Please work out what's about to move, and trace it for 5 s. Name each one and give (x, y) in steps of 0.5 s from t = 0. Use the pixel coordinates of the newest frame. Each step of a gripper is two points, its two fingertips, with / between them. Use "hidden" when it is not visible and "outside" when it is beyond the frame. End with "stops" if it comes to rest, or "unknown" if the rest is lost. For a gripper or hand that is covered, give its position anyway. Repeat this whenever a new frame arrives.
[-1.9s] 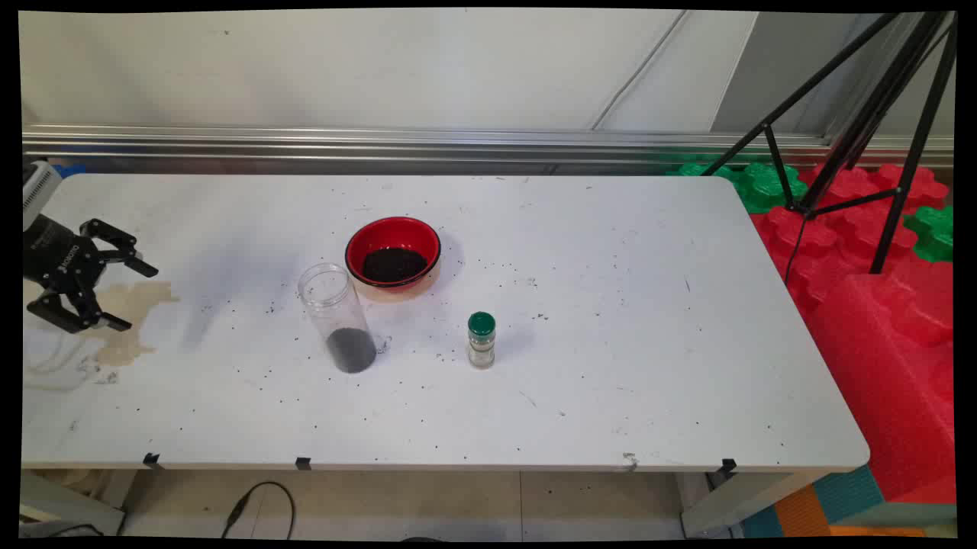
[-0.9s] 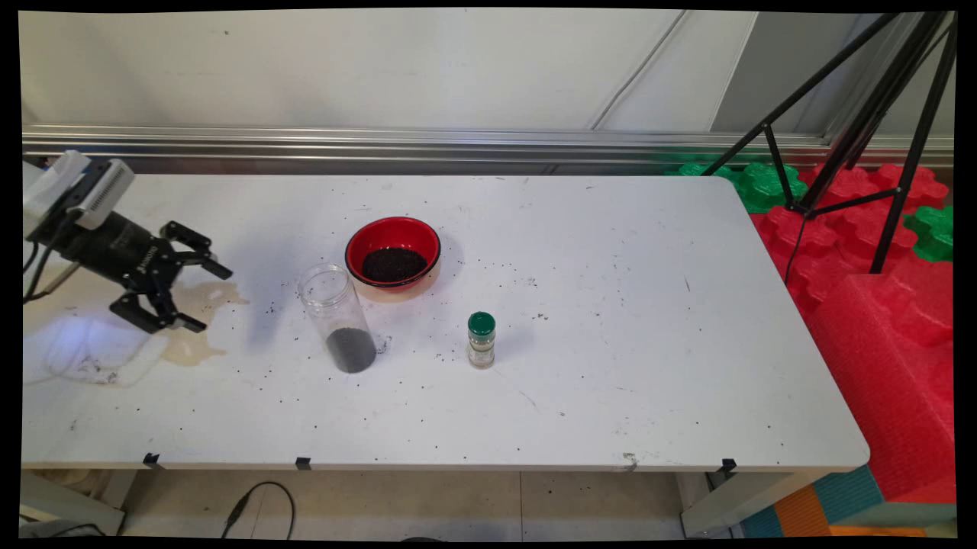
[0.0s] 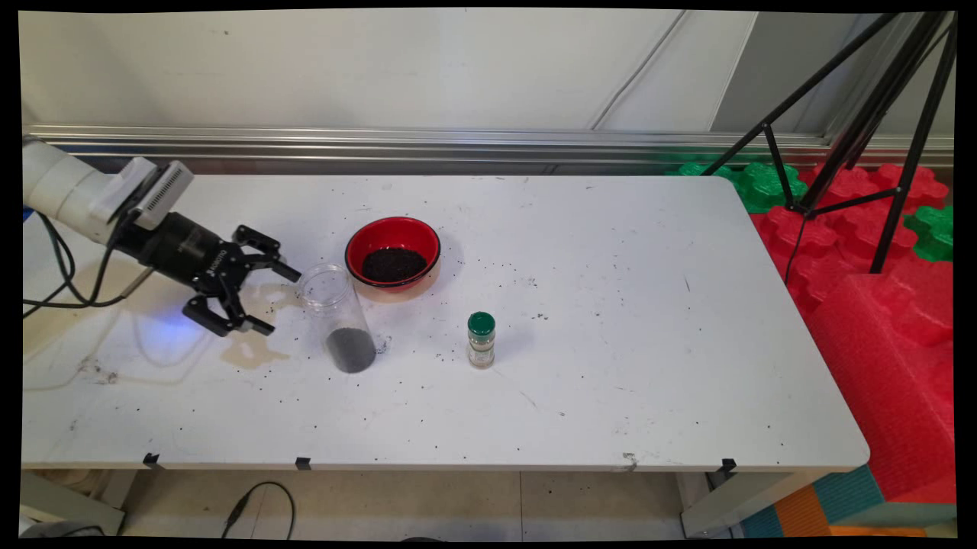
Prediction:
clear plastic jar with dark granules: (339, 319) (339, 319) (339, 319) (341, 318) (345, 317) (347, 319) (349, 318) (356, 307) (368, 280) (384, 238) (394, 194)
black two-finger gripper: (299, 278)/(273, 329) (329, 283)/(302, 338) (347, 289)/(320, 345) (360, 294)/(333, 351) (366, 296)/(340, 352) (368, 298)/(352, 342) (370, 297)/(358, 335) (376, 286)/(366, 324) (386, 259)/(380, 297) (400, 218)/(398, 253) (408, 174)/(411, 207)

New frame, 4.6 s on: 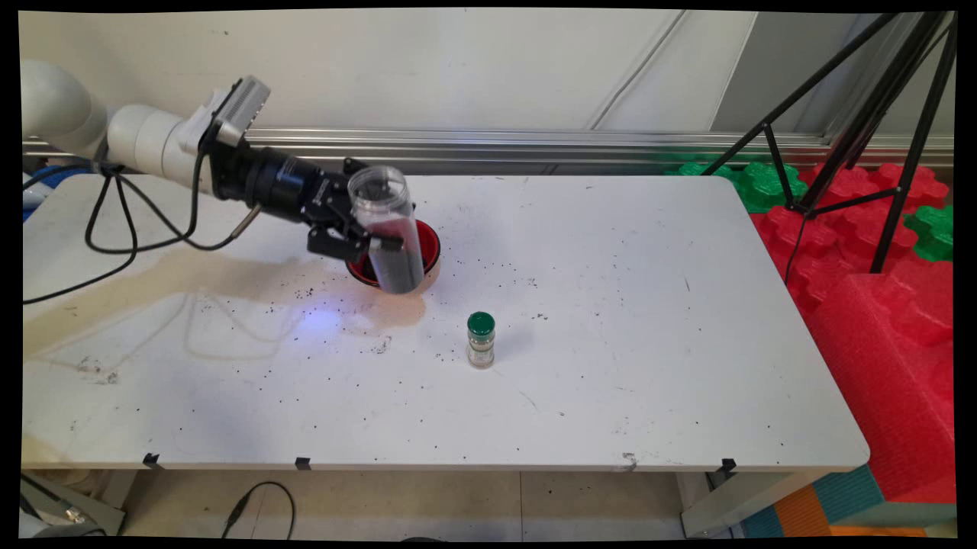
clear plastic jar with dark granules: (388, 229) (396, 185) (405, 142) (396, 113) (386, 110) (383, 117) (380, 132) (379, 147) (379, 155) (379, 160) (380, 163)
black two-finger gripper: (403, 209)/(401, 244) (409, 165)/(413, 198) (415, 122)/(424, 153) (409, 90)/(416, 125) (401, 92)/(406, 130) (399, 103)/(400, 139) (398, 120)/(396, 154) (398, 135)/(393, 166) (399, 143)/(393, 173) (400, 150)/(394, 175) (401, 153)/(395, 175)

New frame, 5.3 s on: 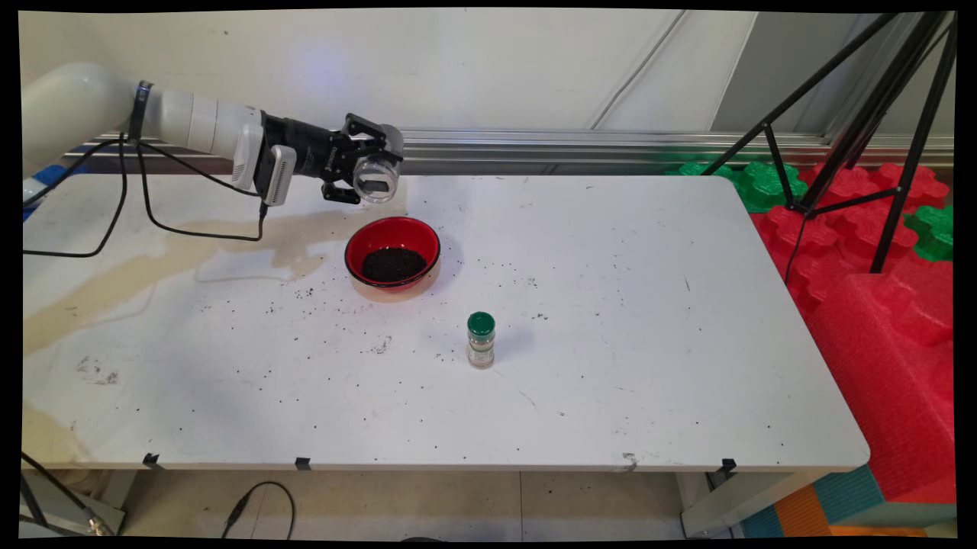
clear plastic jar with dark granules: (380, 163) (381, 163) (384, 161) (386, 157) (390, 157) (393, 156) (396, 154) stops
black two-finger gripper: (401, 156)/(395, 175) (404, 158)/(398, 174) (406, 159)/(400, 172) (407, 160)/(401, 169) (409, 161)/(404, 169) (412, 163)/(407, 168) (413, 163)/(409, 166) stops

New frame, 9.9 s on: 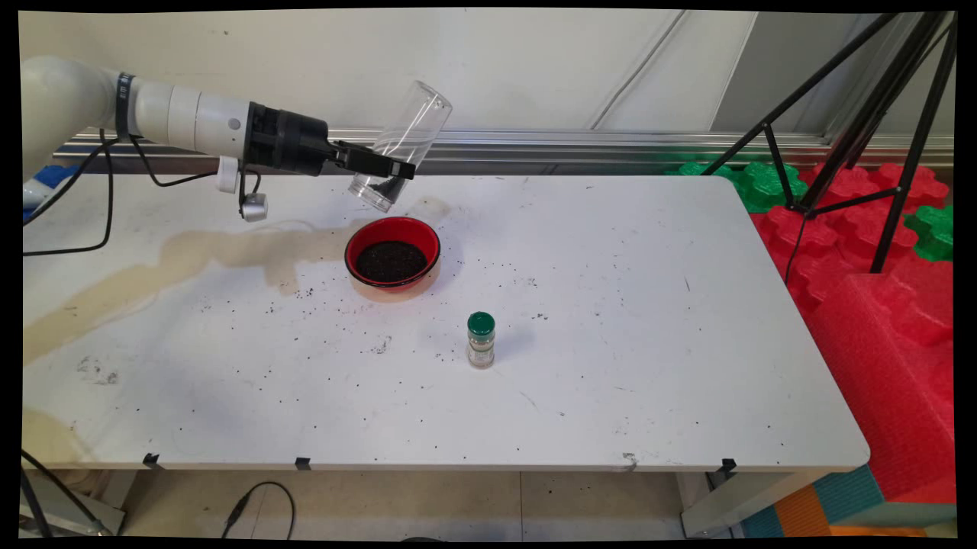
clear plastic jar with dark granules: (401, 146) (399, 146) (394, 149) (389, 151) (385, 154) (381, 154) (377, 156) (378, 148) (382, 151) (386, 155) (388, 174)
black two-finger gripper: (414, 171)/(411, 160) (412, 169)/(408, 160) (411, 163)/(405, 165) (409, 157)/(402, 170) (406, 152)/(400, 175) (404, 146)/(397, 178) (401, 139)/(397, 178) (401, 132)/(398, 174) (401, 132)/(402, 172) (401, 133)/(406, 169) (401, 150)/(406, 184)

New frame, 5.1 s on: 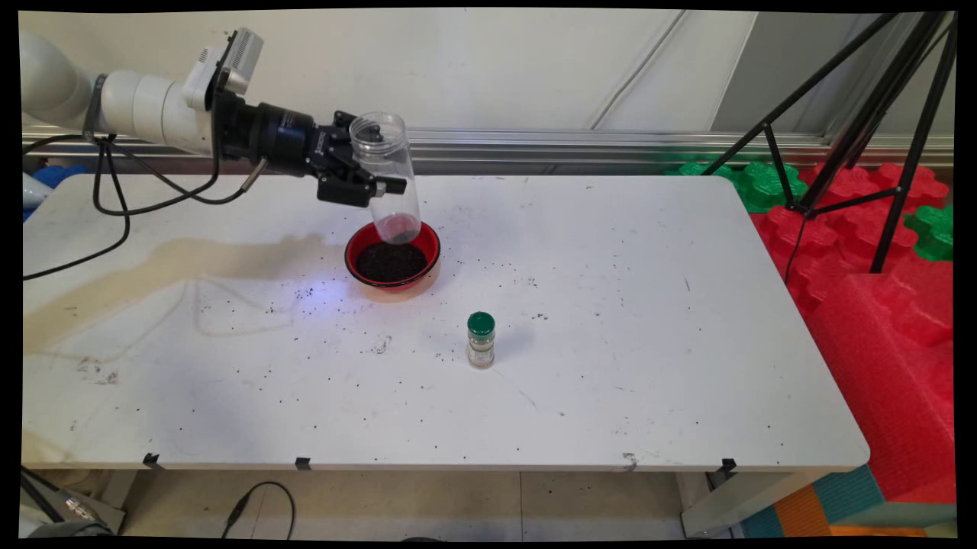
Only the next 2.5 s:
clear plastic jar with dark granules: (388, 177) (382, 210) (373, 248) (364, 285) (360, 310) (356, 320)
black two-finger gripper: (401, 153)/(406, 186) (399, 184)/(399, 218) (391, 222)/(388, 258) (383, 259)/(377, 298) (380, 284)/(373, 322) (377, 297)/(368, 337)

